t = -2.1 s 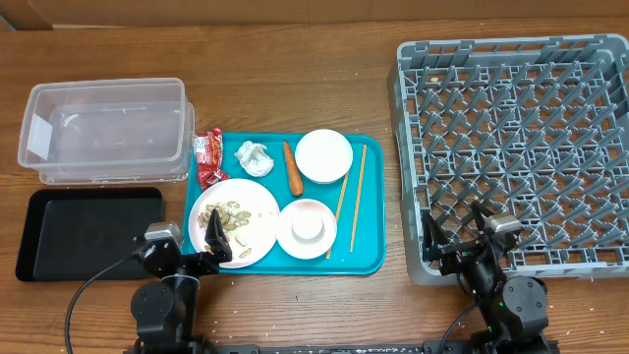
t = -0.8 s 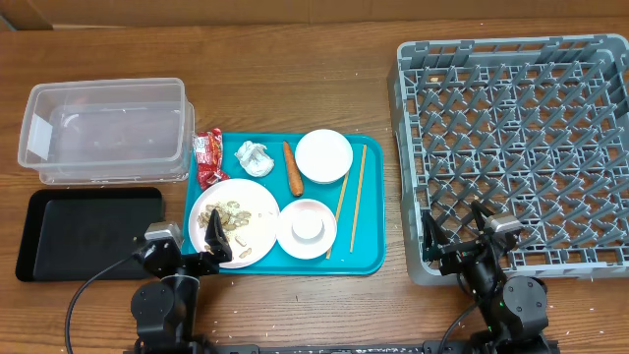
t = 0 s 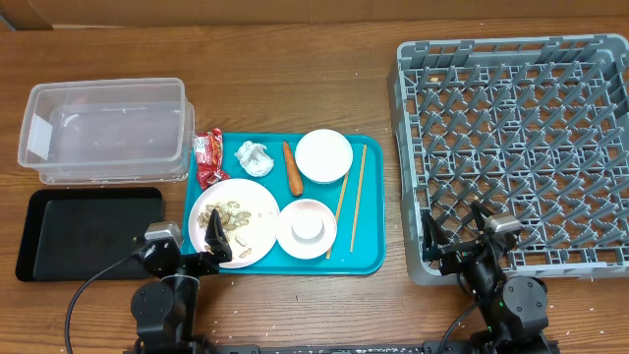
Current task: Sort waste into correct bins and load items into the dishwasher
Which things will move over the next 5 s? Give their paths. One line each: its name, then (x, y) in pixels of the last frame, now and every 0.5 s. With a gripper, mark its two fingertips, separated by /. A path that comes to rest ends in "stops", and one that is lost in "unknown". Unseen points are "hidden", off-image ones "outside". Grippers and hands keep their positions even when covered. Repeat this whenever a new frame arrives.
robot's left gripper: (165, 219)/(214, 212) (165, 219)/(214, 212) (165, 219)/(214, 212) (165, 219)/(214, 212) (165, 219)/(214, 212) (174, 216)/(222, 211) (192, 199)/(242, 218) (189, 179)/(239, 183) (178, 172)/(233, 178) (167, 182)/(224, 184) (165, 183)/(223, 185)
robot's right gripper: (425, 214)/(472, 203) (425, 214)/(472, 203) (426, 214)/(472, 203) (426, 214)/(472, 203) (426, 214)/(472, 203) (426, 214)/(472, 203) (426, 210)/(471, 198) (447, 203)/(491, 199) (407, 163)/(454, 161) (320, 219)/(364, 207) (297, 231)/(338, 219)

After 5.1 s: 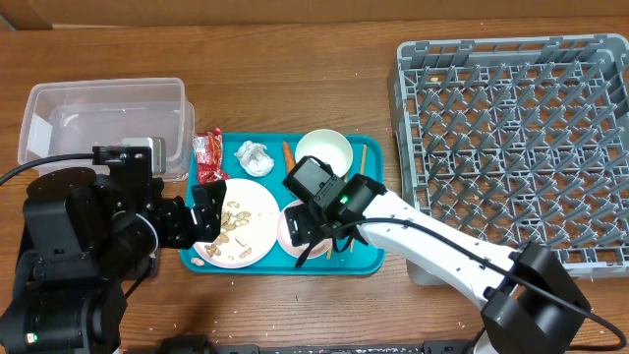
white bowl: (323, 155) (323, 155) (323, 155) (323, 155) (323, 155) (323, 155) (323, 155) (323, 155) (325, 161) (344, 137) (443, 98)
robot's right gripper: (297, 231)/(335, 220) (291, 240)/(328, 225) (300, 232)/(330, 220) (354, 181)/(390, 178) (446, 162)/(481, 172) (422, 160)/(473, 172) (335, 155)/(373, 158) (335, 162)/(361, 166) (350, 167)/(353, 167) (367, 136)/(368, 136) (509, 98)/(510, 98)

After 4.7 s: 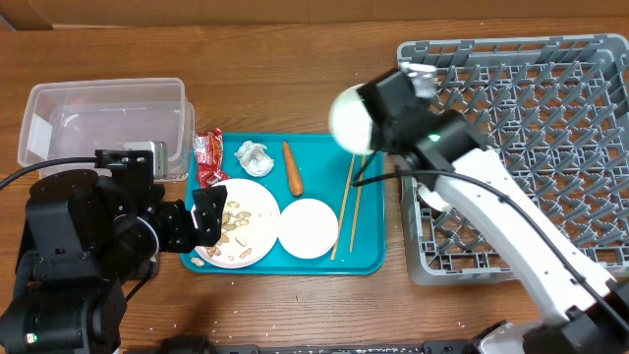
white bowl: (356, 120) (502, 84) (531, 94) (522, 101) (526, 113) (529, 122) (526, 123) (525, 123) (537, 120) (545, 98) (546, 83)
robot's right gripper: (414, 122)/(414, 122) (543, 100)/(544, 100) (544, 110)/(544, 110) (537, 111)/(538, 111) (491, 109)/(510, 108) (503, 74)/(544, 91) (548, 122)/(571, 146) (532, 136)/(546, 152) (548, 151)/(549, 151) (576, 93)/(576, 93) (556, 100)/(556, 100)

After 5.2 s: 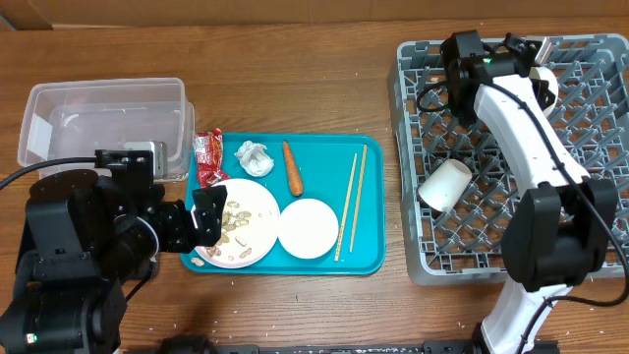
white bowl: (540, 92) (520, 98) (500, 103) hidden (498, 103) stops
pale pink bowl: (308, 228) (308, 228) (308, 228) (308, 228) (308, 228) (313, 230) (386, 140) hidden hidden (590, 88) (584, 88)
robot's right gripper: (552, 103)/(552, 103) (533, 106)/(533, 106) (477, 117)/(505, 111) (434, 88)/(454, 90) (329, 205)/(351, 203) (339, 237)/(344, 237) (378, 171)/(378, 171) (589, 111)/(590, 112) (615, 126)/(615, 126) (592, 122)/(592, 122) (593, 113)/(593, 113)

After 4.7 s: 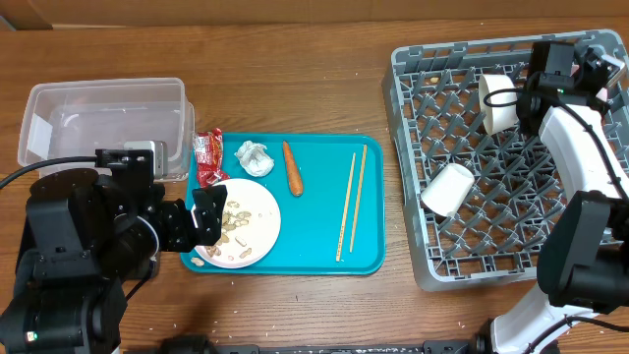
white bowl: (498, 103) (498, 103) (498, 103) (498, 103) (489, 104) (469, 116) hidden (460, 124) stops
pale pink bowl: (590, 88) (580, 87) (577, 89) (575, 92) (568, 95) hidden (523, 118) stops
wooden chopstick: (346, 206) (346, 206) (346, 206) (346, 206) (346, 206) (346, 206) (346, 206) (346, 206) (345, 207) (363, 164) (400, 109)
robot's right gripper: (598, 115)/(598, 115) (589, 115)/(589, 115) (589, 104)/(589, 104) (590, 108)/(590, 108) (578, 109)/(578, 109) (524, 102)/(565, 110) (477, 95)/(525, 101) (339, 194)/(357, 193) (341, 220)/(350, 220) (346, 214)/(346, 214) (413, 120)/(413, 120)

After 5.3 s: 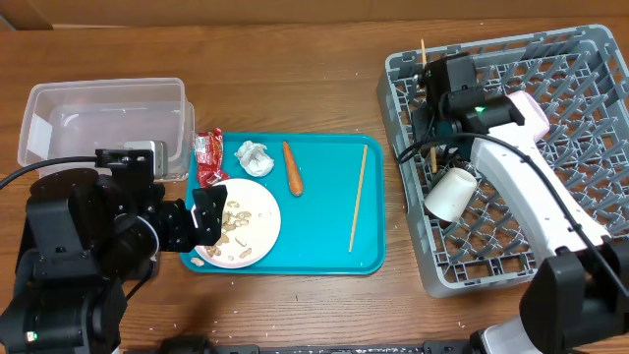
wooden chopstick: (358, 199) (358, 199) (359, 201) (380, 152) (410, 74) hidden hidden hidden hidden hidden hidden
robot's left gripper: (166, 189)/(224, 190) (166, 189)/(224, 190) (166, 189)/(224, 190) (166, 189)/(224, 190) (166, 189)/(224, 190) (166, 189)/(224, 190) (166, 189)/(224, 190) (166, 189)/(224, 189) (211, 178)/(250, 181) (276, 182)/(309, 177) (284, 184)/(304, 178)
robot's right gripper: (426, 129)/(436, 127) (365, 168)/(380, 165) (354, 205)/(364, 205) (355, 168)/(356, 168) (436, 115)/(436, 115) (414, 122)/(444, 116) (408, 116)/(437, 113) (461, 176)/(521, 156) (465, 207)/(526, 186) stops

